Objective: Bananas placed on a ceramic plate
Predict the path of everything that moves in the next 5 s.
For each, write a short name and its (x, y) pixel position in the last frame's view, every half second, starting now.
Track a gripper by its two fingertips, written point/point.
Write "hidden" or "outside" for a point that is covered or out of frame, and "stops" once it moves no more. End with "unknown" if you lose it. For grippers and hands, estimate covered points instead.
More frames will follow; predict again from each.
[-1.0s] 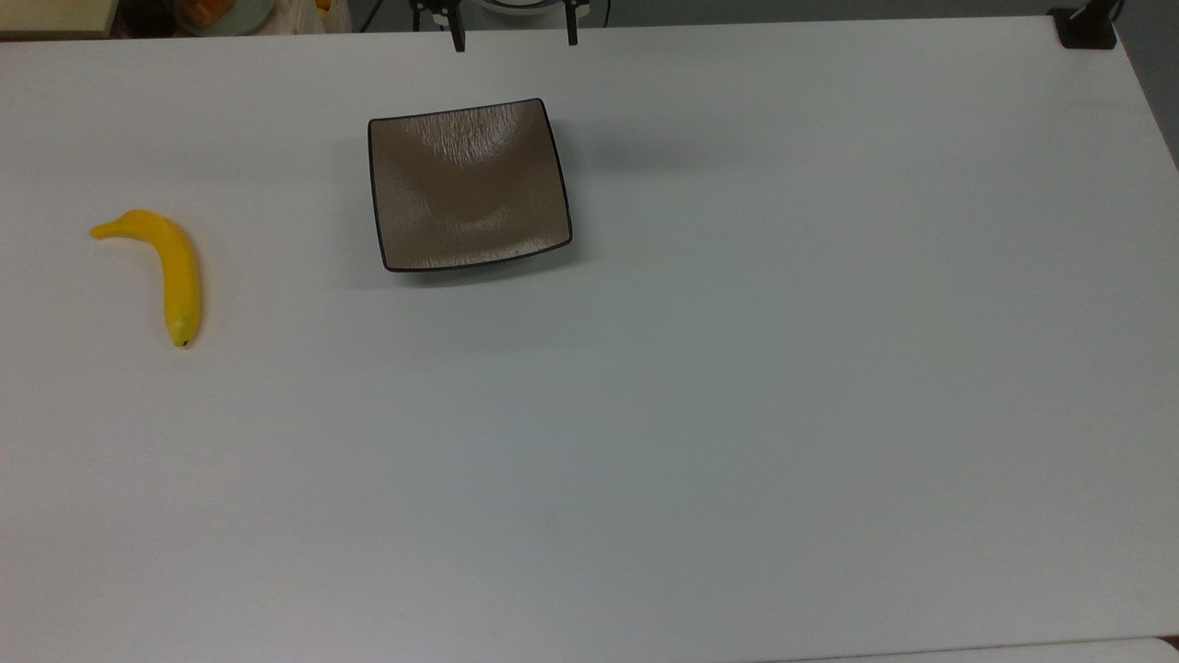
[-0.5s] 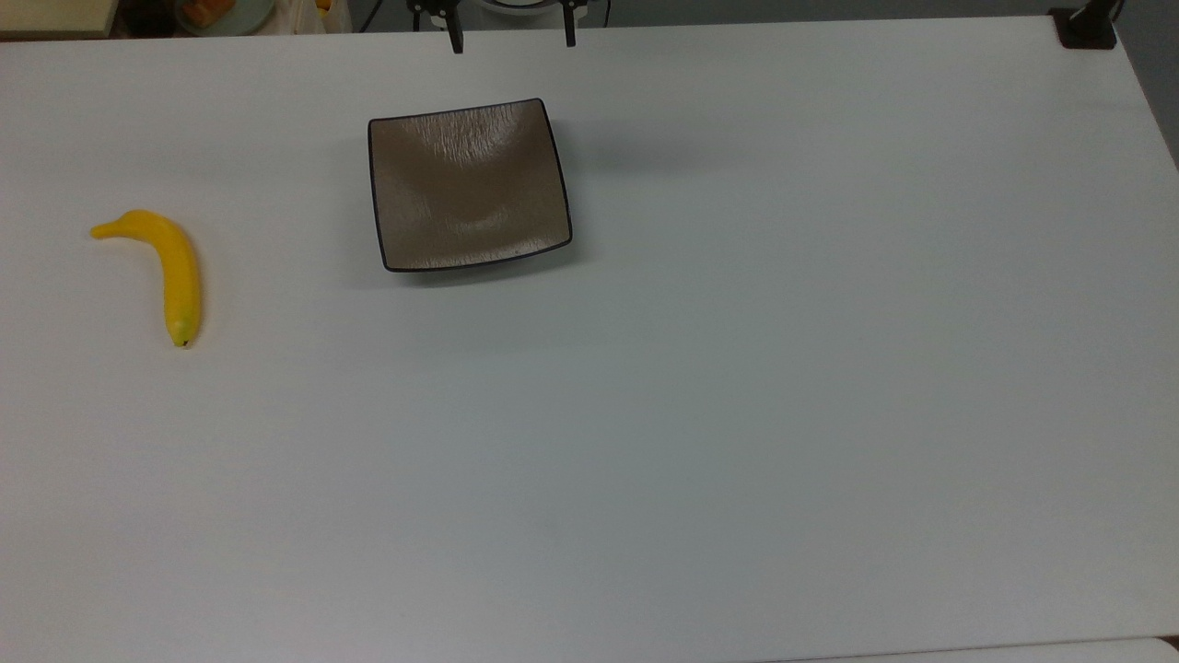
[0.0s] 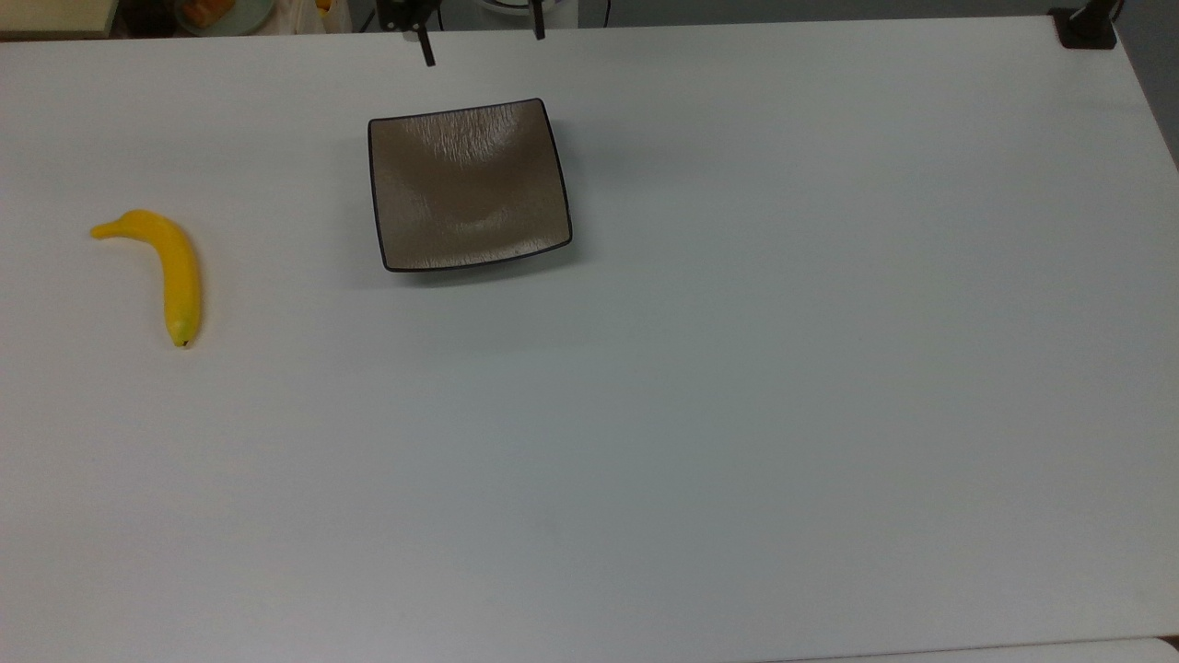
yellow banana: (173, 260) (173, 260) (173, 260) (173, 260) (173, 260) (173, 260) (173, 260) (173, 260) (174, 260) (175, 254) (168, 205)
gripper: (430, 57)/(529, 32) (325, 93)/(428, 71) (190, 156)/(290, 138) (117, 188)/(212, 176) (72, 230)/(169, 224) (109, 252)/(197, 244) (139, 270)/(221, 260) (144, 278)/(219, 269) (171, 278)/(200, 275) (173, 280)/(202, 276) (161, 229)/(194, 225)

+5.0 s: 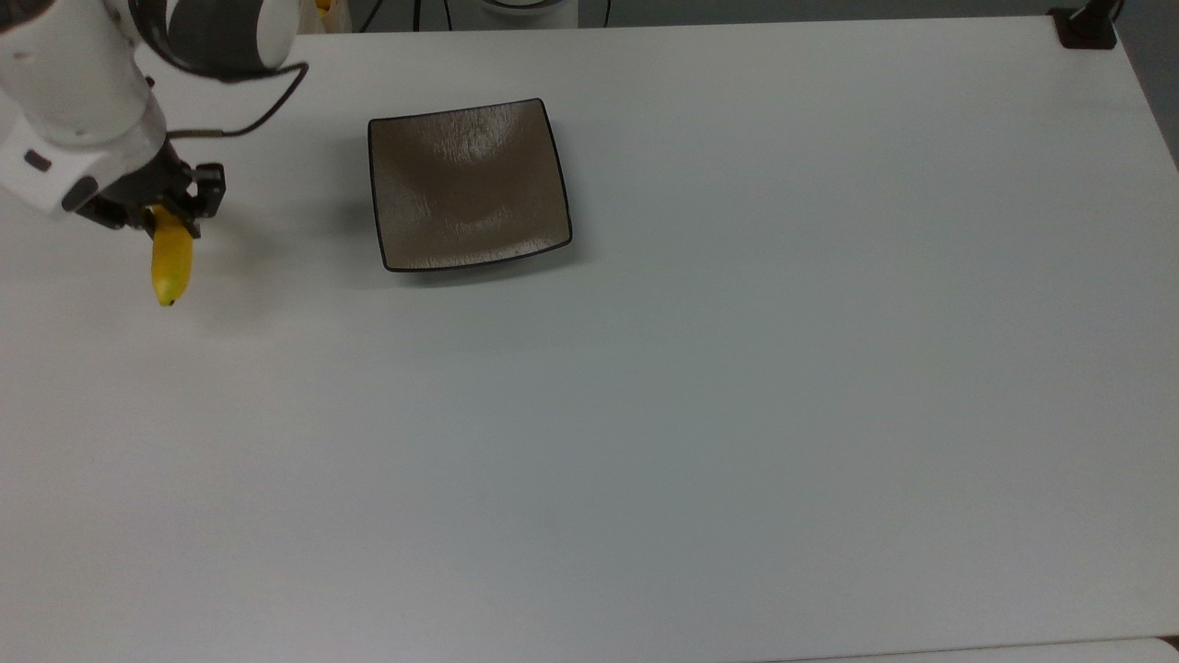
yellow banana: (164, 214) (222, 121) (337, 107) (413, 121) (440, 146) (460, 167) (478, 172) stops
gripper: (161, 236)/(194, 232) (223, 139)/(257, 132) (343, 113)/(376, 110) (401, 127)/(432, 130) (427, 154)/(455, 161) (449, 172)/(474, 182) (445, 173)/(487, 191) (437, 167)/(508, 196) (427, 97)/(514, 125) (443, 25)/(543, 42) (449, 43)/(550, 31)

